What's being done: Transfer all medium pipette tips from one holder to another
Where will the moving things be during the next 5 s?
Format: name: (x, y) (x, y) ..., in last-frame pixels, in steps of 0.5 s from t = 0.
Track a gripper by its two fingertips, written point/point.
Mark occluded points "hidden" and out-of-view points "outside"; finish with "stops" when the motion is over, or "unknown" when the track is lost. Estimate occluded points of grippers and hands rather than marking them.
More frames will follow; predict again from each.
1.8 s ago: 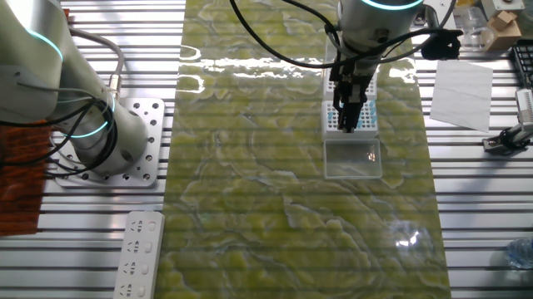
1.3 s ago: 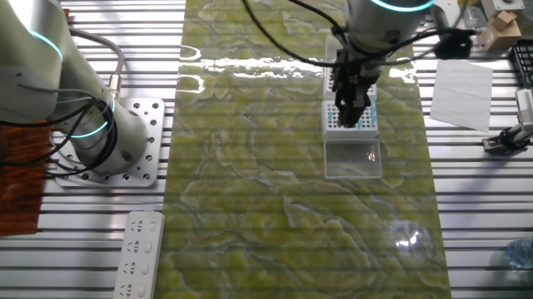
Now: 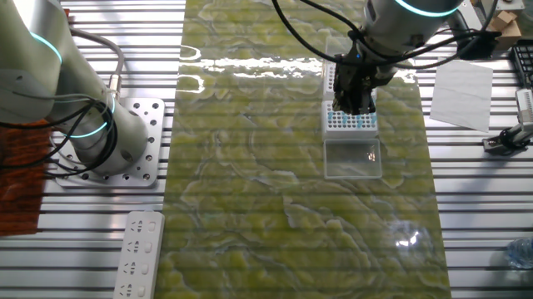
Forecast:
gripper: (338, 109)/(338, 109) (338, 109)/(338, 109) (338, 108)/(338, 108) (338, 108)/(338, 108) (338, 108)/(338, 108) (356, 97)/(359, 103) (347, 99)/(350, 107) (333, 105)/(336, 113) (329, 111)/(332, 119) stops

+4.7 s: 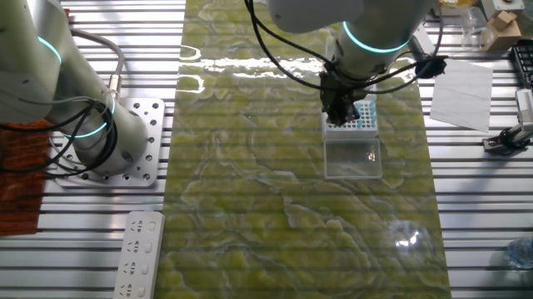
blue pipette tip: hidden (330, 118) (338, 91) (339, 80) (335, 78) (331, 79) (331, 81) stops
gripper: (326, 113)/(330, 121) (330, 111)/(331, 113) (340, 87)/(341, 89) (342, 71)/(342, 73) (336, 71)/(336, 73) (333, 73)/(334, 75) (333, 75)/(334, 77) (333, 75)/(333, 77) (333, 73)/(335, 79) (338, 81)/(342, 89) (344, 94)/(348, 100)

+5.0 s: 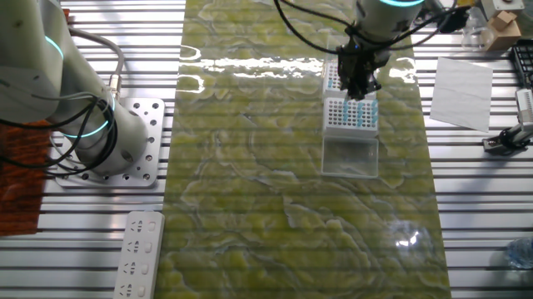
blue pipette tip: (346, 103) (346, 103) (346, 103) (346, 103) (346, 103) (345, 103) (344, 104) (346, 95) (350, 83) (352, 71) (349, 69)
gripper: (344, 92)/(348, 99) (345, 96)/(349, 103) (345, 95)/(349, 102) (345, 94)/(349, 101) (345, 95)/(349, 101) (343, 95)/(347, 102) (343, 97)/(347, 103) (345, 92)/(346, 94) (354, 80)/(355, 82) (355, 63)/(356, 65) (352, 61)/(353, 63)

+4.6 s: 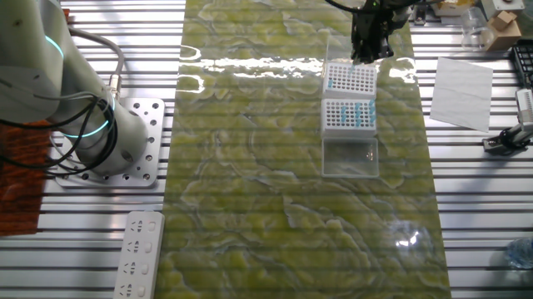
blue pipette tip: (352, 69) (348, 70) (345, 70) (341, 71) (341, 71) (340, 73) (339, 76) hidden hidden hidden hidden
gripper: (355, 60)/(355, 62) (349, 62)/(350, 64) (346, 62)/(347, 64) (345, 62)/(346, 64) (344, 62)/(344, 64) (342, 64)/(343, 66) (342, 64)/(343, 67) (341, 78)/(346, 85) (344, 96)/(348, 102) (344, 103)/(349, 109) (342, 105)/(347, 112)

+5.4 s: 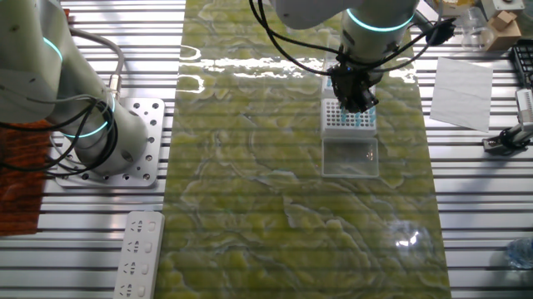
blue pipette tip: (343, 111) (348, 101) (355, 87) (356, 69) (356, 61) (354, 61) (353, 62) (351, 63) (351, 64) (351, 66) (349, 70)
gripper: (341, 106)/(346, 113) (348, 99)/(349, 101) (359, 79)/(360, 81) (361, 58)/(362, 60) (360, 54)/(361, 56) (355, 55)/(356, 58) (356, 56)/(357, 58) (356, 56)/(357, 59) (356, 58)/(357, 60) (355, 58)/(356, 60) (352, 59)/(354, 64)

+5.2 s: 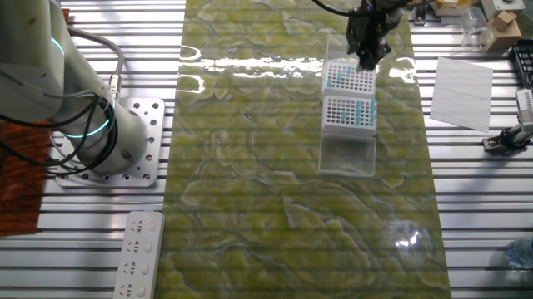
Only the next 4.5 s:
blue pipette tip: (344, 116) (344, 116) (344, 116) (344, 116) (343, 116) (342, 115) (341, 114) (344, 108) (351, 82) (351, 68)
gripper: (352, 60)/(357, 70) (350, 82)/(360, 95) (343, 101)/(353, 114) (340, 105)/(350, 118) (340, 111)/(345, 118) (341, 114)/(345, 118) (343, 109)/(344, 111) (347, 103)/(348, 105) (357, 71)/(359, 74) (354, 57)/(355, 59)

